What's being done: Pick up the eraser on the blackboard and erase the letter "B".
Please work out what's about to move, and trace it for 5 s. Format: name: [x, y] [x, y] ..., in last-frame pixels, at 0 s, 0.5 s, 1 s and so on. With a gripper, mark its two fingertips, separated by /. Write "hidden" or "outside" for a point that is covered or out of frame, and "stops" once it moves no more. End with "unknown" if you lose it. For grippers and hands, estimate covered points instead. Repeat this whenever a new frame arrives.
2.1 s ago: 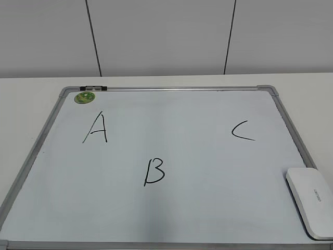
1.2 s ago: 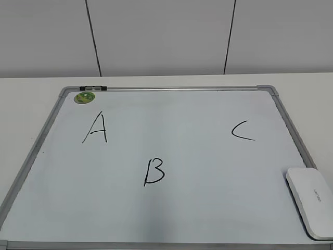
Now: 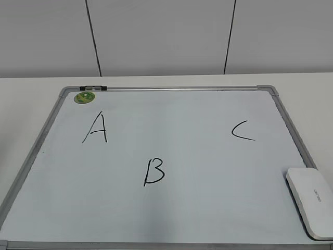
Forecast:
left gripper: outside outside outside [13, 125]/[27, 125] [20, 141]/[33, 141] [25, 148]/[37, 148] [29, 150]/[36, 150] stops

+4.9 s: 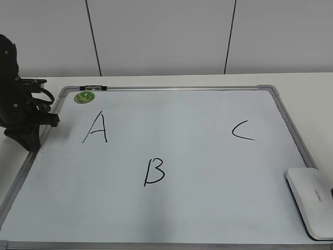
white board eraser: [315, 203] [315, 203] [315, 203] [315, 203] [315, 203] [315, 203] [315, 203] [315, 203] [314, 195] [311, 180] [309, 166]
right gripper: [332, 198]/[332, 195] [305, 201]/[332, 197] [298, 195]/[332, 192] [299, 202]/[332, 198] [299, 206]/[332, 203] [293, 204]/[332, 199] [296, 204]/[332, 198] [296, 204]/[332, 198] [294, 196]/[332, 191] [290, 181]/[330, 177] [286, 166]/[329, 163]

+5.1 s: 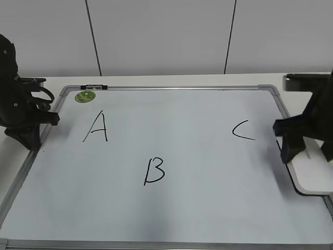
white board eraser: [308, 162] [257, 142] [210, 154] [184, 167] [178, 167] [167, 175] [156, 183] [166, 175] [194, 154] [225, 135] [270, 124]
gray-framed whiteboard: [170, 166] [170, 166] [170, 166] [170, 166] [170, 166] [169, 166] [169, 166] [173, 164] [177, 161] stops
left gripper: [31, 149]/[36, 149] [31, 149]/[36, 149] [31, 149]/[36, 149] [31, 149]/[36, 149] [31, 149]/[36, 149] [31, 149]/[36, 149] [30, 149]/[35, 149] [34, 148]/[40, 148] [40, 147]/[45, 147] stops
right gripper: [285, 162]/[328, 160] [238, 143]/[274, 137] [192, 158]/[224, 146] [167, 170]/[198, 156] [162, 171]/[192, 156] [150, 180]/[179, 163] [137, 189]/[167, 170] [148, 179]/[179, 165] [176, 158]/[208, 147] [207, 139]/[239, 129] [251, 126]/[286, 119]

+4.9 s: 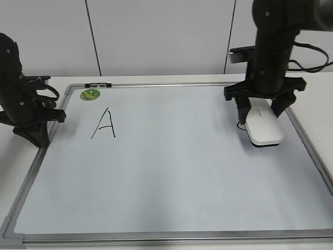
white board eraser: [262, 121] [303, 131] [310, 132] [303, 135] [300, 135] [297, 139] stops
left gripper: [40, 147]/[45, 147] [40, 147]/[45, 147] [40, 147]/[45, 147] [40, 147]/[45, 147] [40, 147]/[45, 147] [40, 147]/[45, 147] [38, 147]/[44, 147] [11, 130]/[34, 130] [3, 123]/[23, 122] outside outside
right gripper: [242, 123]/[277, 116] [282, 132]/[321, 128] [290, 133]/[329, 130] [285, 135]/[321, 133] [283, 136]/[317, 133] [280, 135]/[314, 134] [279, 121]/[315, 121] [281, 111]/[316, 112] [293, 96]/[328, 96] [307, 102]/[332, 102] outside

